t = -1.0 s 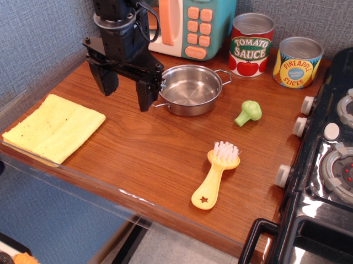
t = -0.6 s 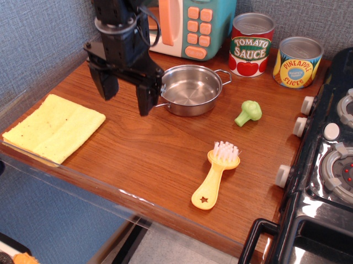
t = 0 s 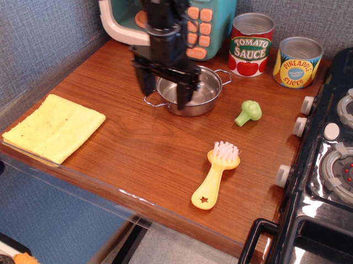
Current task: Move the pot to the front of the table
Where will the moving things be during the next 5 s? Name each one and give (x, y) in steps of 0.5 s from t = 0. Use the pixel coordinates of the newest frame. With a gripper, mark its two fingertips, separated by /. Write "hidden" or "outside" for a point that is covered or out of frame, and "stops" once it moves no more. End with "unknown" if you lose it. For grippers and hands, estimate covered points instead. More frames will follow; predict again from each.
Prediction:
small steel pot: (189, 90) (189, 90) (189, 90) (188, 90) (173, 95) (171, 83) (158, 77) (139, 112) (125, 142) (132, 146) (134, 147)
black robot gripper: (148, 94)/(182, 108) (184, 99)/(216, 113) (187, 104)/(217, 121) (191, 104)/(208, 118) (191, 107)/(199, 115) (187, 86)/(195, 94) (173, 78)/(183, 88) (155, 114)/(164, 125) (141, 146)/(151, 157) (145, 150)/(166, 165) (131, 90)/(168, 107)

